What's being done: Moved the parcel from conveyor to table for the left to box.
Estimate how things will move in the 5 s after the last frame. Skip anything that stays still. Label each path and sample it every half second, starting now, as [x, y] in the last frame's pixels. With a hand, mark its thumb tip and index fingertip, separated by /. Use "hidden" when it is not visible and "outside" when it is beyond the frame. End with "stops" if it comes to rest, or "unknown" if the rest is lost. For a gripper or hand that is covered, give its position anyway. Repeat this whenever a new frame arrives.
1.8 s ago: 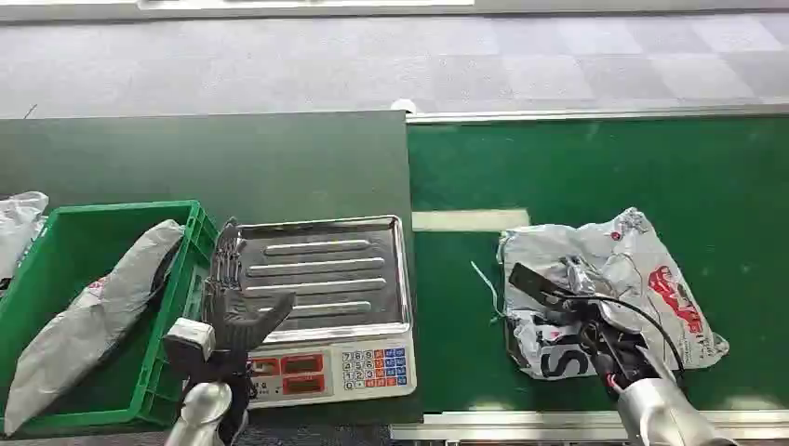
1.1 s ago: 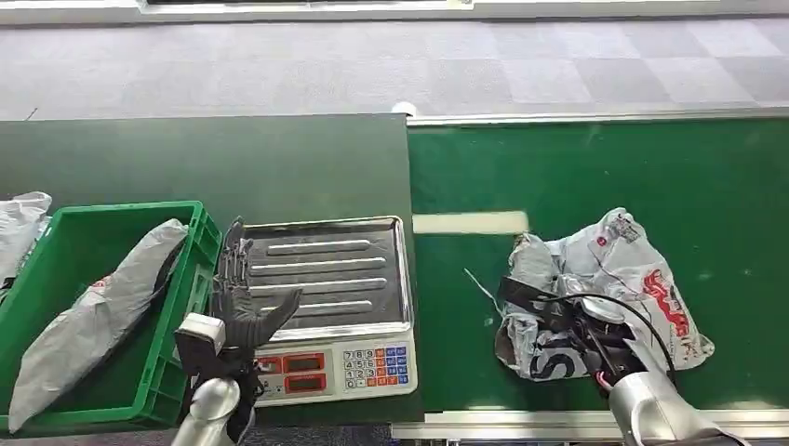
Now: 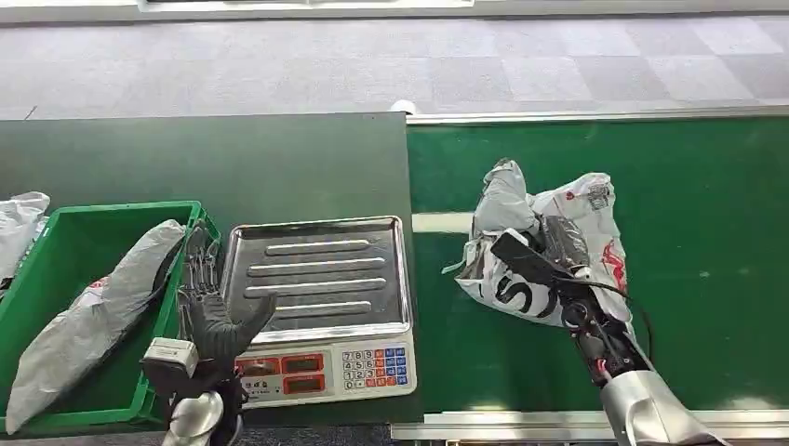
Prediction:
large gray parcel with red and black print: [550, 253] [512, 205] [474, 158] [432, 170] [388, 221] [352, 263] [350, 264] stops
left robot hand: [272, 296]/[200, 221] [263, 277]/[181, 204] [253, 259]/[162, 188] [256, 252]/[165, 181] [267, 252]/[182, 180] [278, 251]/[198, 178] [287, 244]/[208, 166] [295, 236]/[216, 155] [300, 228]/[221, 148] [300, 230]/[222, 150] [283, 243]/[203, 170]
right robot hand: [519, 238]/[538, 219] [483, 219]/[487, 191] [446, 200]/[436, 162] [401, 217]/[388, 180] [351, 259]/[341, 229] [311, 292]/[304, 268] [313, 291]/[300, 263] [312, 290]/[292, 252] [302, 287]/[268, 224] [295, 286]/[271, 192] [370, 263]/[409, 153]

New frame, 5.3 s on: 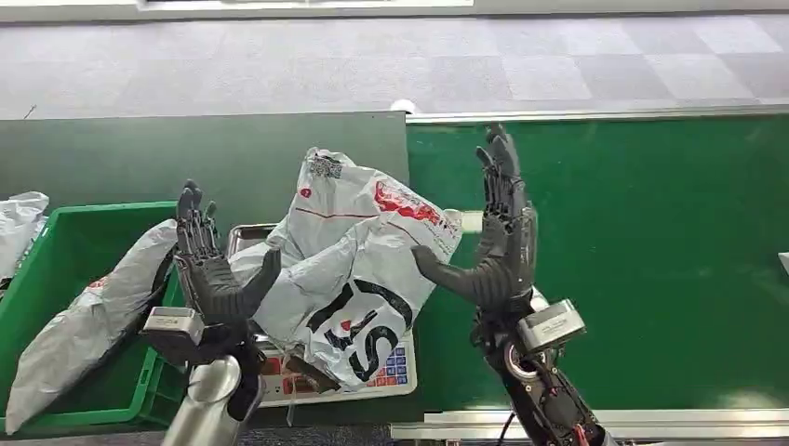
large gray parcel with red and black print: [348, 267] [348, 267] [346, 267] [342, 264] [338, 256] [330, 250] [307, 235] [243, 232] [159, 240] [75, 248] [66, 264]
flat gray parcel with red print: [785, 262] [783, 268] [781, 271] [778, 275] [776, 278] [773, 281] [770, 284] [768, 288] [765, 291] [762, 294] [758, 297]
left robot hand: [274, 251]/[191, 181] [272, 267]/[190, 193] [309, 290]/[244, 204] [362, 310]/[328, 219] [372, 305]/[355, 235] [352, 293]/[349, 251] [316, 273]/[307, 247] [255, 260]/[237, 237] [178, 253]/[158, 234] [102, 246]/[80, 231] [103, 255]/[83, 239]
right robot hand: [415, 249]/[492, 129] [516, 250]/[583, 171] [529, 269]/[586, 212] [487, 282]/[536, 223] [476, 282]/[522, 221] [473, 284]/[518, 221] [474, 283]/[519, 222] [479, 287]/[525, 227] [485, 294]/[533, 234] [492, 302]/[541, 242] [495, 304]/[543, 244]

